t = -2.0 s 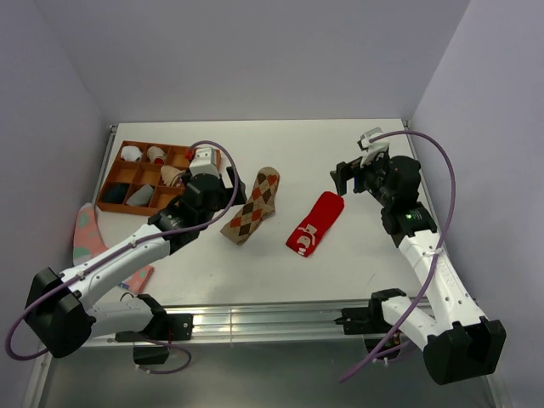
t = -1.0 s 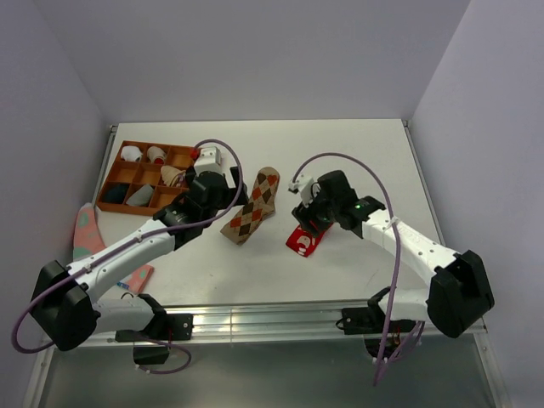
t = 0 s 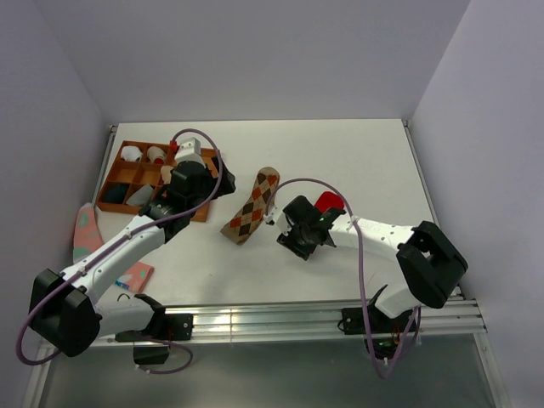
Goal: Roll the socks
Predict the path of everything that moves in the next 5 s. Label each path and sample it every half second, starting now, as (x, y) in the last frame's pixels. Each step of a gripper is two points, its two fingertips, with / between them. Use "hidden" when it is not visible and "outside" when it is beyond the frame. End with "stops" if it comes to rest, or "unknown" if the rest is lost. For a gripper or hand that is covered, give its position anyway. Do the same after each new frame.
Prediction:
robot's left gripper: (205, 183)/(232, 176) (205, 181)/(231, 174) (205, 181)/(231, 173) (211, 192)/(233, 187) (259, 195)/(270, 198) (289, 224)/(295, 231) (300, 230)/(306, 237) (300, 235)/(306, 241) (300, 238)/(305, 245) (303, 241)/(305, 242) (309, 238)/(309, 238)
robot's right gripper: (297, 254)/(303, 244) (297, 256)/(302, 247) (298, 249)/(299, 247) (302, 236)/(302, 234) (306, 247)/(306, 247) (308, 246)/(308, 245) (308, 247)/(308, 247) (309, 247)/(309, 246) (310, 245)/(311, 245) (311, 245)/(311, 245) (312, 240)/(317, 237)

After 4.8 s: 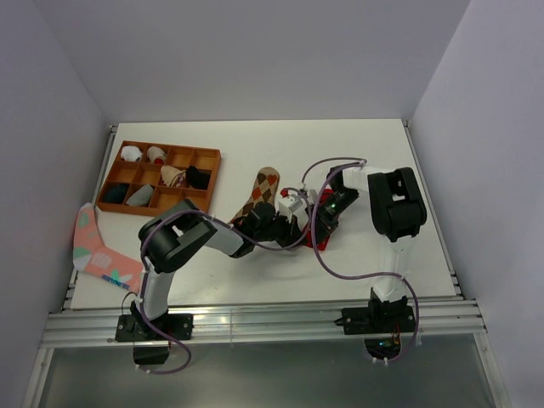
red sock: (320, 220) (313, 214) (302, 212) (300, 218) (300, 220) (300, 221) (300, 222) (299, 223) (299, 224) (301, 226) (306, 229)
robot's left gripper: (307, 240)/(307, 240) (305, 236)/(305, 236) (293, 236)/(293, 236) (295, 243)/(295, 243) (294, 247)/(294, 247) (294, 247)/(294, 247) (293, 248)/(293, 248) (291, 250)/(291, 250) (291, 251)/(291, 251) (290, 251)/(292, 251) (281, 244)/(285, 244)
robot's right gripper: (311, 246)/(313, 245) (318, 227)/(324, 222) (329, 223)/(336, 217) (315, 238)/(319, 230) (303, 246)/(304, 238) (301, 255)/(301, 248) (301, 255)/(302, 245) (300, 255)/(300, 245) (301, 255)/(301, 246) (300, 254)/(300, 251) (306, 259)/(306, 258)

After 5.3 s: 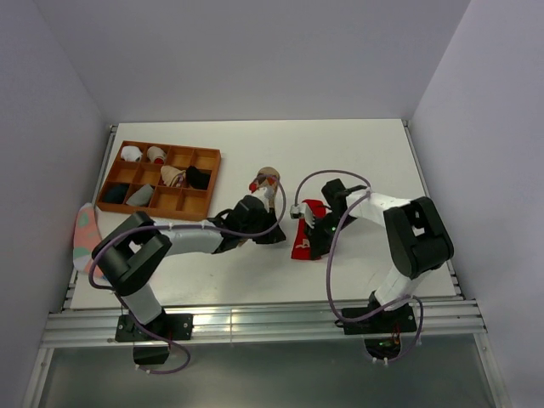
red sock: (310, 229) (312, 229) (316, 229) (318, 229) (321, 228) (324, 227) (323, 224) (321, 226) (319, 228) (318, 233) (318, 235)
robot's left gripper: (282, 237)/(285, 237) (295, 238)/(300, 241) (308, 248)/(312, 253) (309, 249)/(316, 257) (312, 248)/(317, 255) (317, 249)/(319, 251) (323, 248)/(324, 249) (323, 247)/(325, 248) (319, 251)/(320, 251) (316, 257)/(317, 257) (315, 258)/(316, 258)
robot's right gripper: (311, 257)/(311, 256) (313, 256)/(314, 255) (315, 256)/(315, 255) (316, 255)/(316, 254) (319, 254)/(319, 253) (321, 252)/(321, 250) (326, 246)/(329, 239) (338, 228)/(345, 221) (337, 240)/(342, 229) (325, 254)/(327, 237) (322, 260)/(323, 243)

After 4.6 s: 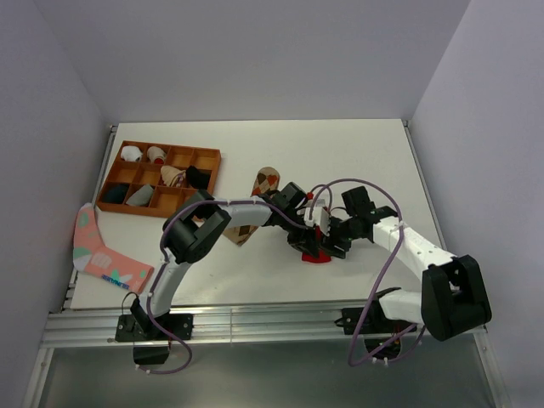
red sock: (318, 234) (318, 235) (318, 235) (316, 235) (311, 230) (307, 224) (309, 222) (312, 220) (314, 219) stops
robot's left gripper: (316, 258)/(317, 258) (315, 259)/(316, 258) (315, 259)/(317, 259) (314, 259)/(316, 258) (310, 251)/(311, 250) (309, 241)/(310, 241) (307, 238)/(312, 234) (298, 234)/(305, 235) (309, 222)/(318, 228) (309, 233)/(317, 240) (314, 237)/(315, 238)
robot's right gripper: (324, 254)/(326, 237) (322, 261)/(323, 245) (322, 263)/(322, 247) (322, 261)/(321, 251) (318, 253)/(318, 248) (319, 242)/(319, 240) (323, 243)/(323, 242) (324, 239)/(325, 238) stops

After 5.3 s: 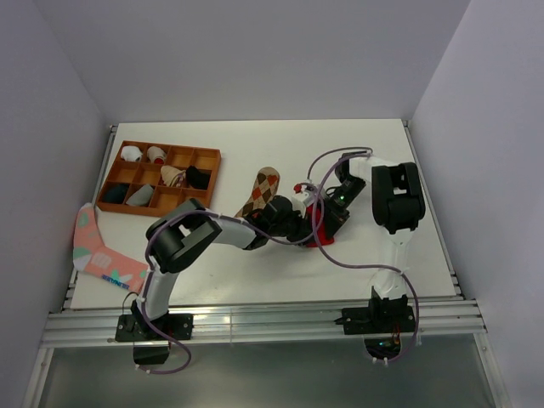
red sock: (319, 221) (318, 223) (312, 225) (306, 228) (304, 232) (302, 234) (300, 235) (300, 236) (306, 239) (311, 239) (316, 240)
robot's left gripper: (316, 239)/(317, 240) (315, 242)/(316, 242) (307, 245)/(308, 245) (304, 250)/(305, 250) (301, 254)/(302, 254) (297, 257)/(298, 256) (294, 258)/(296, 257) (293, 253)/(296, 252) (283, 245)/(287, 243) (289, 238)/(293, 239) (307, 246)/(312, 251)
robot's right gripper: (327, 239)/(327, 238) (324, 230)/(329, 225) (334, 233)/(338, 223) (317, 253)/(317, 237) (314, 257)/(313, 241) (311, 263)/(309, 248) (307, 257)/(306, 254) (307, 257)/(307, 253) (313, 259)/(313, 256) (322, 259)/(322, 257) (324, 260)/(323, 258)

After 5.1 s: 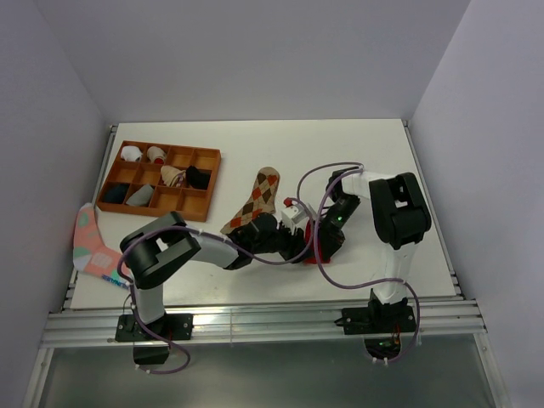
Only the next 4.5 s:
red sock: (317, 241) (318, 241) (321, 240) (325, 239) (328, 238) (329, 237) (329, 236) (329, 231) (332, 228) (333, 229)
robot's left gripper: (309, 248)/(314, 254) (313, 251)/(318, 256) (320, 254)/(321, 255) (324, 254)/(325, 255) (325, 254)/(326, 255) (325, 254)/(326, 255) (326, 254)/(327, 255) (327, 254)/(328, 255) (336, 253)/(337, 254) (337, 257)/(338, 257)
robot's right gripper: (324, 260)/(323, 258) (323, 260)/(323, 258) (325, 259)/(326, 257) (325, 247)/(328, 242) (332, 226)/(339, 221) (331, 227)/(339, 224) (329, 228)/(333, 226) (324, 220)/(324, 219) (321, 217)/(322, 217) (319, 215)/(323, 213)

